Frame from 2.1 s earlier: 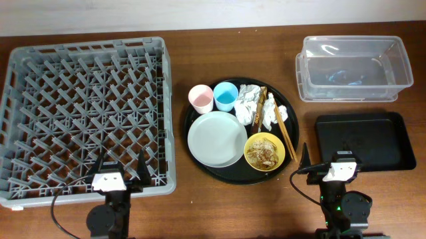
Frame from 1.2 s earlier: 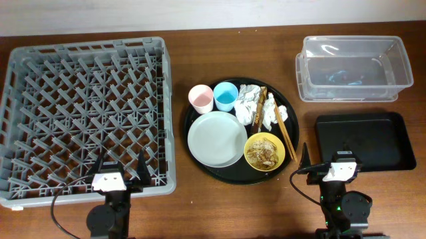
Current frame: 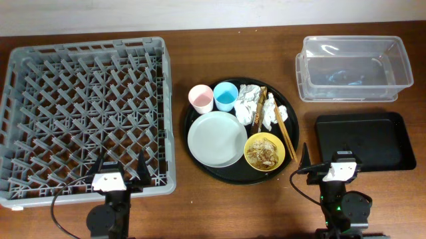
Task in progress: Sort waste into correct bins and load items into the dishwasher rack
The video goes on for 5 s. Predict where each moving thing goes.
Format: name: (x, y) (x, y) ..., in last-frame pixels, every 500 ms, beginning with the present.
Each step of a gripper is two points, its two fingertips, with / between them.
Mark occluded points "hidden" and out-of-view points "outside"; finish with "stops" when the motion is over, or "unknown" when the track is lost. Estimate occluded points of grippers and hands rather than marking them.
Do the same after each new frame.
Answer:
robot's left gripper: (103, 154)/(139, 151) (103, 154)/(139, 151) (106, 150)/(143, 149) (149, 150)/(180, 181) (153, 113)/(178, 128) (212, 105)/(242, 123) (242, 88)/(254, 97) (240, 94)/(250, 100) (243, 89)/(254, 96) (238, 84)/(250, 92) (234, 94)/(242, 99)

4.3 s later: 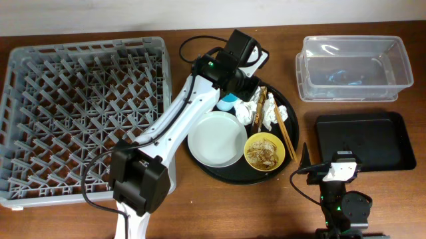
blue cup: (226, 96) hidden hidden hidden hidden hidden (110, 74) (105, 85) (99, 93) (95, 95) (95, 96)
robot's left gripper: (242, 81)/(255, 89) (232, 92)/(244, 100) (235, 96)/(242, 101) (240, 100)/(240, 100) (240, 59)/(240, 59) (131, 54)/(131, 54) (113, 67)/(113, 67) (102, 80)/(102, 79) (89, 98)/(90, 86) (60, 78)/(64, 72) (108, 87)/(108, 87)

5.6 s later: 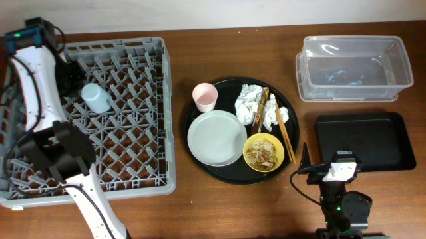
robot's left gripper: (79, 94)/(79, 94) (125, 71)/(150, 59) (208, 79)/(225, 84) (213, 97)/(224, 100) (216, 100)/(225, 102) (218, 105)/(223, 106) (219, 99)/(223, 100) (218, 101)/(222, 103) (217, 98)/(219, 98) (213, 97)/(221, 99) (214, 100)/(222, 102)

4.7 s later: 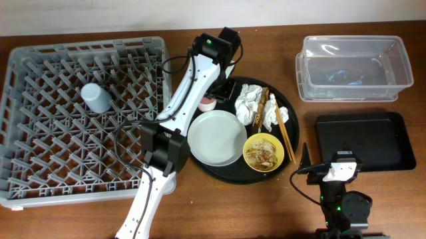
pink cup: (205, 97) (205, 97) (205, 97) (205, 98) (202, 95) (186, 72) (142, 90) (107, 106) (104, 116) (104, 123) (111, 121)
robot's left gripper: (214, 99)/(222, 101) (214, 100)/(222, 102) (214, 100)/(222, 103) (216, 103)/(224, 105) (219, 105)/(219, 105) (191, 68)/(191, 68) (111, 76)/(111, 76) (112, 102)/(112, 102) (105, 117)/(106, 113) (84, 129)/(87, 120) (63, 116)/(66, 111)

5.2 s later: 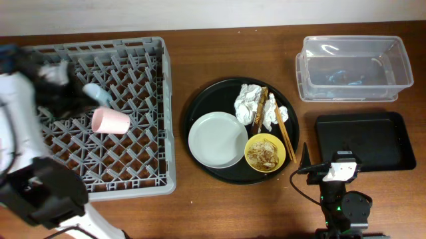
pink cup: (111, 121) (111, 121) (111, 121) (111, 121) (111, 121) (111, 121) (101, 124) (96, 127) (96, 127) stops
robot's left gripper: (103, 104)/(103, 104) (116, 103)/(116, 103) (101, 105)/(101, 105) (90, 114)/(90, 114) (90, 102)/(90, 102) (115, 109)/(115, 109) (97, 113)/(97, 113) (91, 119)/(91, 119) (121, 111)/(121, 111) (95, 116)/(95, 116) (81, 120)/(81, 120)

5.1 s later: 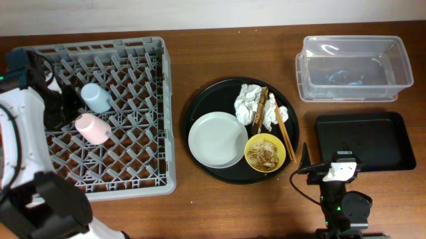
pale grey plate: (218, 139) (218, 139) (218, 139) (218, 139) (218, 139) (218, 139) (216, 137) (210, 127) (193, 109) (162, 79) (144, 62)
robot's left gripper: (81, 115)/(81, 115) (137, 90)/(163, 78) (226, 114)/(247, 119) (223, 117)/(236, 120) (225, 116)/(237, 113) (228, 114)/(236, 110) (228, 117)/(233, 114) (231, 113)/(231, 113) (229, 96)/(229, 96) (186, 72)/(186, 72) (142, 59)/(142, 59)

